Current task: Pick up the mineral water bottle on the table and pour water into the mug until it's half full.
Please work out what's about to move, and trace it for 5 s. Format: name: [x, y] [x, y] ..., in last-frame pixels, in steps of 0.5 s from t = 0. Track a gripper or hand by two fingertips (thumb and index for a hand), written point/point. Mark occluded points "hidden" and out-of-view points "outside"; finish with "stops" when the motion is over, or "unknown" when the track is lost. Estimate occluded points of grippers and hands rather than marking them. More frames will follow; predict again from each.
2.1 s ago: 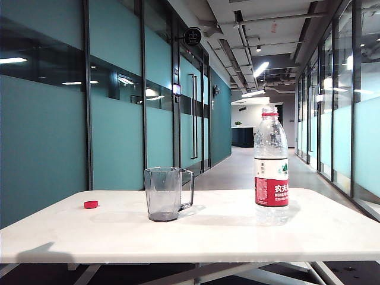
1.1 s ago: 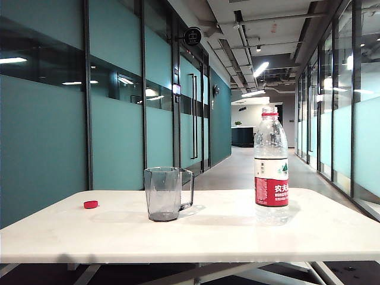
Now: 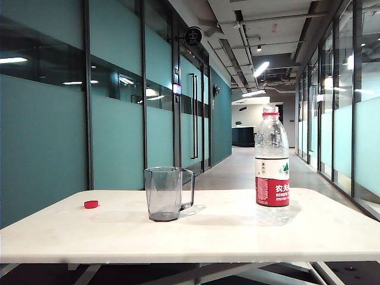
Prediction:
robot's right gripper: outside outside [348, 113]/outside [320, 138]/[350, 140] [301, 163]/[324, 160] [291, 179]/[311, 174] [285, 173]/[304, 171] [278, 168]/[292, 168] [260, 170]/[275, 170] [252, 175]/[269, 175] [257, 175]/[266, 174]

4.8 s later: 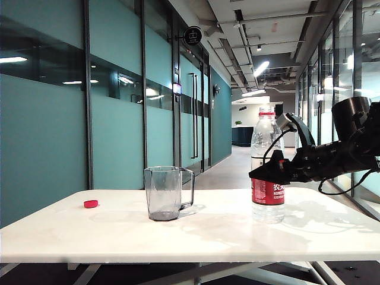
clear water bottle with red label: [268, 165] [267, 166] [265, 162] [239, 164] [231, 165] [229, 163] [227, 161] [224, 155] [221, 153] [224, 150] [226, 149]
robot's right gripper: [253, 176]/[269, 175] [258, 175]/[264, 174] [256, 171]/[263, 171] [229, 173]/[237, 170] [226, 172]/[234, 166] [223, 174]/[228, 164] [229, 169]/[232, 159] [229, 169]/[231, 158] [225, 160]/[225, 149] [231, 157]/[230, 146] [232, 156]/[231, 144]

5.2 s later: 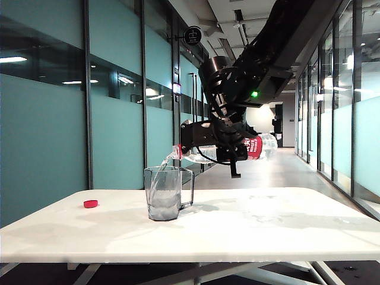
clear water bottle with red label: [226, 149] [224, 151] [221, 154] [225, 158] [239, 159] [230, 145] [234, 130] [230, 141] [232, 147] [234, 153] [235, 155]
robot's right gripper: [232, 156]/[231, 144] [233, 155]/[231, 144] [230, 162]/[230, 151] [225, 168]/[235, 159] [231, 170]/[244, 167] [221, 155]/[231, 154] [223, 136]/[233, 136] [220, 149]/[230, 149] [222, 155]/[232, 155] [224, 163]/[234, 161] [222, 164]/[238, 161]

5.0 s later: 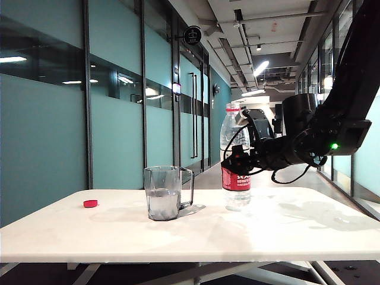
human hand on the left: outside outside outside outside outside outside outside [33, 125]/[28, 133] [57, 138]/[53, 149] [109, 151]/[102, 162] [76, 178]/[54, 186]
human hand on the right: outside outside outside outside outside outside outside [112, 126]/[114, 134] [176, 130]/[176, 140] [263, 131]/[262, 143] [328, 167]/[337, 184]
robot's right gripper: [222, 164]/[238, 161] [217, 162]/[241, 157] [222, 163]/[244, 159] [229, 150]/[251, 148] [240, 109]/[262, 114] outside outside outside outside outside outside

